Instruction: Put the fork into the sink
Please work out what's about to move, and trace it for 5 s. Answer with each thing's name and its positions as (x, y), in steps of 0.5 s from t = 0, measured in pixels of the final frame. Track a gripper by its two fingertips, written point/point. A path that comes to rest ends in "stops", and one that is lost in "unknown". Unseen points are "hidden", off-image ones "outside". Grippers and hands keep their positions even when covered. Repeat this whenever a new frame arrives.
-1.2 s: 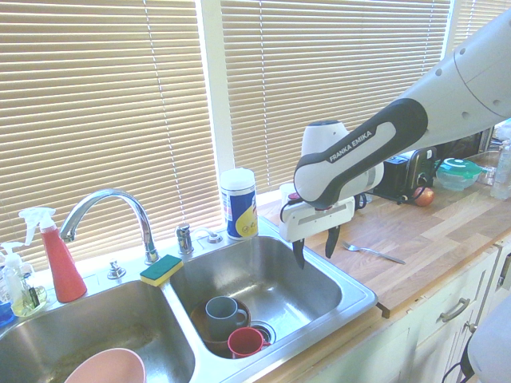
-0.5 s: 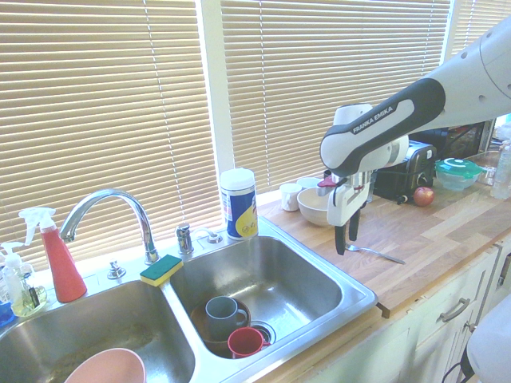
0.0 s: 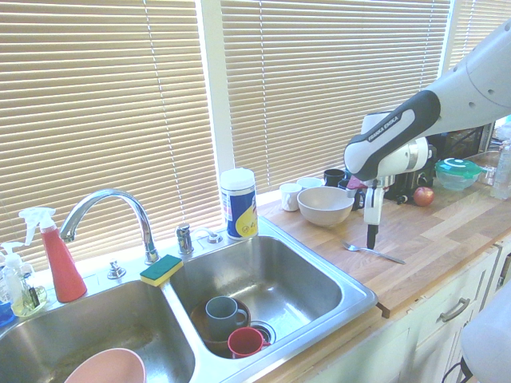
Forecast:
silver fork: (373, 252) (373, 252) (373, 252) (371, 248) (369, 243) (367, 237) (314, 243) (278, 272) (259, 301) (258, 314) (259, 321)
robot gripper: (370, 248)/(374, 235) (366, 253)/(371, 241) (362, 258)/(368, 247) (360, 252)/(366, 244) (360, 245)/(364, 240) (359, 238)/(362, 236) (308, 243)/(312, 241) (273, 273)/(277, 270) (256, 302)/(260, 299) (255, 315)/(259, 312) (257, 321)/(260, 318)

